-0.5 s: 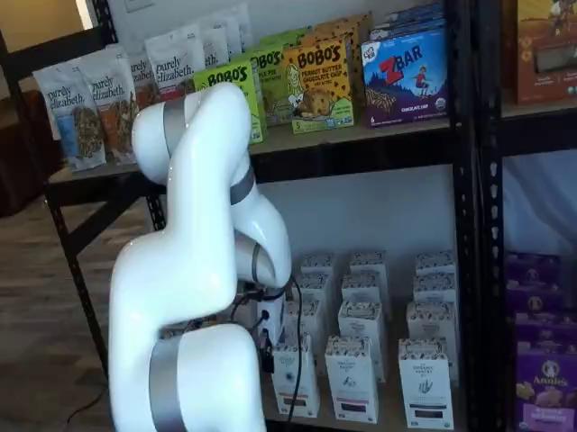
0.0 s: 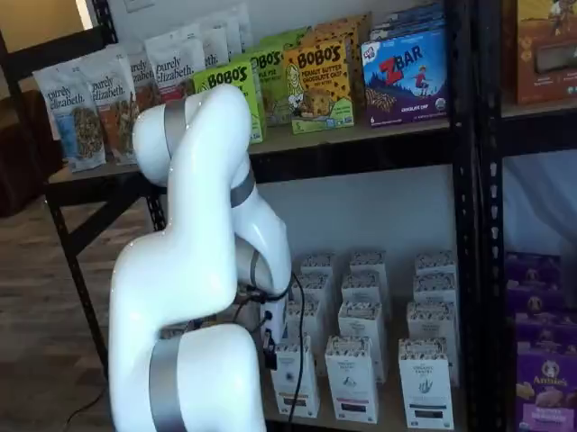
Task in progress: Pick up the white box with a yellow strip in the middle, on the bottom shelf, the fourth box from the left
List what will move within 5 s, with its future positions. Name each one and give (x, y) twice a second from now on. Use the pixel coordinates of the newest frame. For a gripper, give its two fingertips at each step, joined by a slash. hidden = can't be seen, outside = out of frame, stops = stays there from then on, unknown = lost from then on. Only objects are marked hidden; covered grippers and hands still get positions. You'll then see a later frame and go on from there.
gripper: (272, 359)/(281, 330) (273, 358)/(282, 328) (276, 353)/(285, 324) (282, 350)/(290, 322) (286, 352)/(294, 325) (289, 356)/(297, 329) (291, 360)/(298, 334) (292, 362)/(299, 336) (293, 361)/(299, 341) stops

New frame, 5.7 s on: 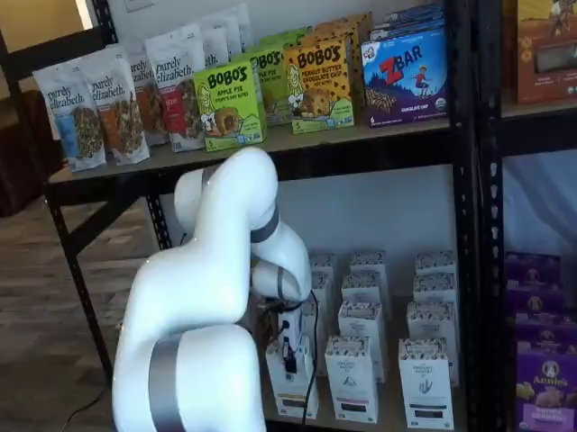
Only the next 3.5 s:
white box with yellow strip: (292, 378) (288, 382) (281, 388) (276, 392) (272, 388) (269, 380) (265, 368) (261, 349)
gripper: (292, 360)/(295, 346) (288, 363)/(292, 349) (281, 370)/(285, 355) (275, 374)/(280, 359) (270, 371)/(275, 355) (267, 363)/(272, 346) (259, 347)/(265, 330) (255, 327)/(261, 311)

